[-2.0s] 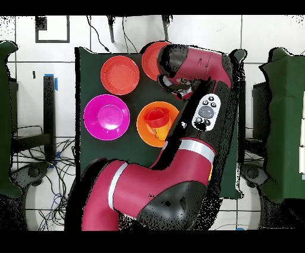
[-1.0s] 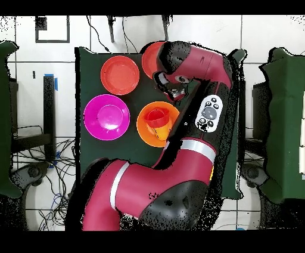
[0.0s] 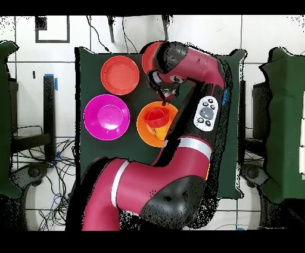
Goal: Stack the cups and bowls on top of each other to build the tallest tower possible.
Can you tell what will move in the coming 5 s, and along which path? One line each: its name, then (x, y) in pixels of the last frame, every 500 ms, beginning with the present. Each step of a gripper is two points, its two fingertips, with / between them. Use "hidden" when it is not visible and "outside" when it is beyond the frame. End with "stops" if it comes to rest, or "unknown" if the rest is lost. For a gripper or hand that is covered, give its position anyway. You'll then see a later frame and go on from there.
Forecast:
large orange bowl: (160, 124) (160, 124) (160, 124) (160, 126) (162, 129) (167, 140) (168, 143) stops
small red bowl: (157, 117) (157, 117) (157, 118) (158, 119) (163, 123) (167, 134) hidden hidden (168, 137) stops
yellow-orange cup: (161, 131) (161, 131) (161, 132) (161, 133) (163, 137) hidden hidden hidden hidden (166, 150) (166, 150)
small red cup: (156, 117) (156, 117) (157, 118) (158, 119) (162, 123) (168, 128) hidden hidden (172, 116) (178, 103) (185, 94)
gripper: (161, 94)/(165, 102) (157, 101)/(161, 108) (154, 102)/(158, 110) (157, 108)/(161, 115) (160, 113)/(164, 120) (167, 123)/(167, 123) (169, 127)/(169, 127) (169, 123)/(169, 123) (172, 110)/(172, 110) (178, 96)/(178, 96) (184, 86)/(184, 86)

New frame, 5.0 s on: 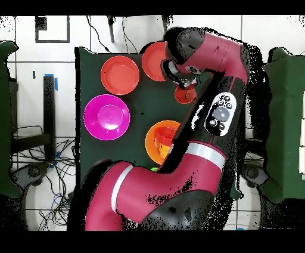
small red cup: (185, 94) (194, 85) (193, 92) (189, 96) (186, 96) stops
gripper: (184, 85)/(184, 85) (194, 75)/(194, 75) (192, 83)/(192, 83) (188, 87)/(188, 87) (184, 87)/(184, 87) (182, 88)/(182, 88) (181, 90)/(181, 90) (175, 90)/(179, 98) (176, 90)/(180, 98) (179, 92)/(184, 100) (184, 88)/(188, 96)

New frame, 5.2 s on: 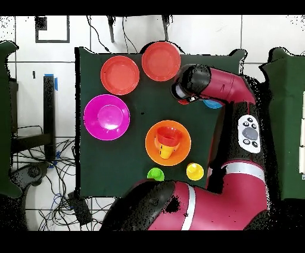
yellow-orange cup: (166, 150) (166, 150) (166, 150) (166, 150) (166, 150) (166, 150) (166, 150) (165, 148) (164, 146) (162, 143) (160, 143)
gripper: (184, 87)/(189, 96) (179, 90)/(184, 98) (174, 100)/(179, 108) (176, 109)/(181, 117) (178, 116)/(183, 124) (178, 125)/(183, 133) (178, 134)/(183, 142) (182, 135)/(187, 143) (187, 133)/(191, 141) (186, 136)/(191, 143) (185, 138)/(190, 146)

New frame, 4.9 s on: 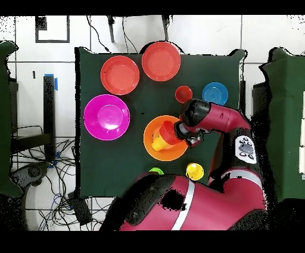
large orange bowl: (166, 138) (166, 138) (166, 138) (165, 136) (164, 134) (165, 130) (163, 123) stops
small red bowl: (171, 133) (171, 133) (171, 133) (166, 130) (162, 127) (159, 124) (155, 118) (155, 118) (154, 115) (154, 112) (155, 107)
yellow-orange cup: (160, 143) (160, 143) (160, 143) (159, 141) (160, 140) (163, 137) (165, 130) (165, 130) (165, 128) (167, 126) (167, 125)
gripper: (185, 138)/(190, 146) (185, 138)/(189, 145) (178, 135)/(182, 142) (170, 129)/(174, 137) (166, 123)/(170, 132) (162, 118)/(166, 127) (161, 121)/(161, 121) (161, 121)/(161, 121) (161, 117)/(161, 117) (162, 117)/(162, 117) (164, 112)/(164, 112)

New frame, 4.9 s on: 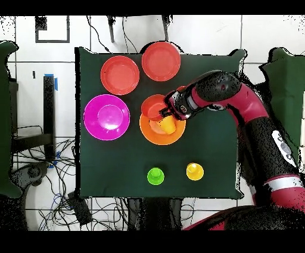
small red bowl: (154, 107) (159, 101) (164, 99) (171, 103) (174, 105) (177, 102) (183, 96) (185, 95) stops
gripper: (164, 112)/(164, 112) (170, 108)/(170, 108) (175, 107)/(175, 107) (181, 111)/(181, 111) (186, 112)/(186, 112) (189, 108)/(189, 108) (196, 102)/(196, 102) (198, 99)/(199, 100) (196, 97)/(202, 103) (193, 102)/(200, 108) (178, 108)/(187, 114)

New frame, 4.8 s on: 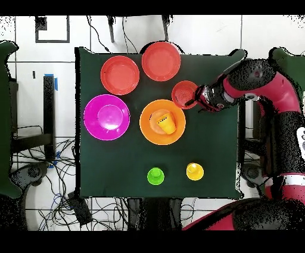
gripper: (190, 104)/(197, 110) (173, 110)/(181, 115) (162, 116)/(170, 121) (159, 125)/(167, 130) (166, 131)/(174, 137) (176, 138)/(183, 143) (184, 135)/(192, 140) (192, 130)/(199, 133) (194, 125)/(202, 129) (187, 125)/(193, 130) (181, 122)/(186, 126)

